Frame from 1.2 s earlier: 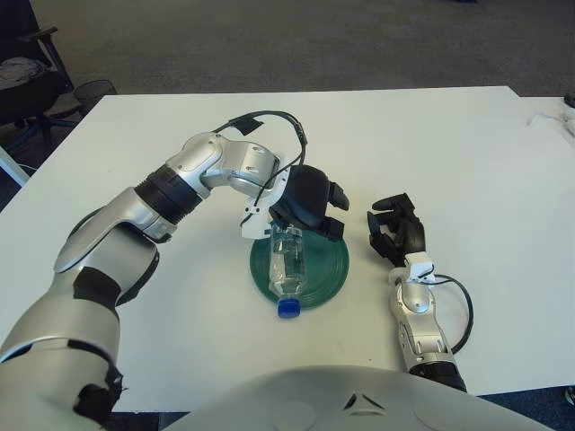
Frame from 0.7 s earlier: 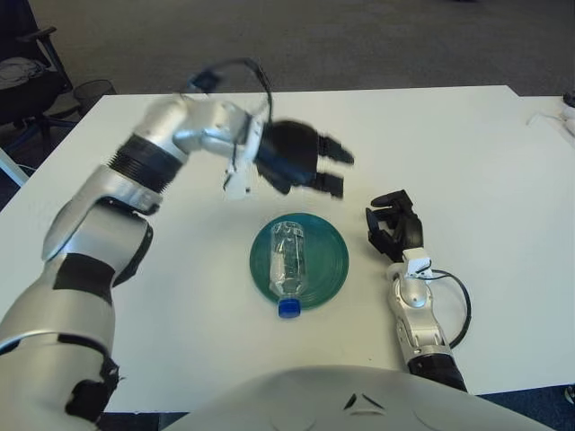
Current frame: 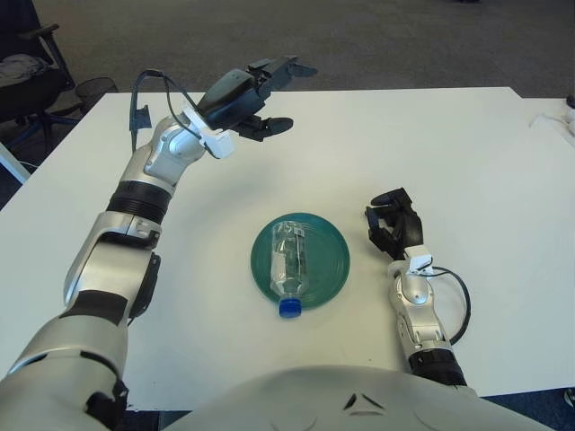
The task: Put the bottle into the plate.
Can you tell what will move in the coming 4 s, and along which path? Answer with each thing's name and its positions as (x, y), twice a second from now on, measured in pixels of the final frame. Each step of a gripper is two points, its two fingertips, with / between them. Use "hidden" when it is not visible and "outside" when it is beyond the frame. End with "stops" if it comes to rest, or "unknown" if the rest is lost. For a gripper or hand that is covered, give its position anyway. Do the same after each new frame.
left gripper: (293, 123)/(317, 72) (277, 103)/(291, 44) (259, 145)/(265, 107) (260, 164)/(264, 132) (261, 177)/(264, 148) (260, 187)/(260, 158) (256, 187)/(253, 160) (257, 186)/(252, 163) (257, 186)/(251, 164)

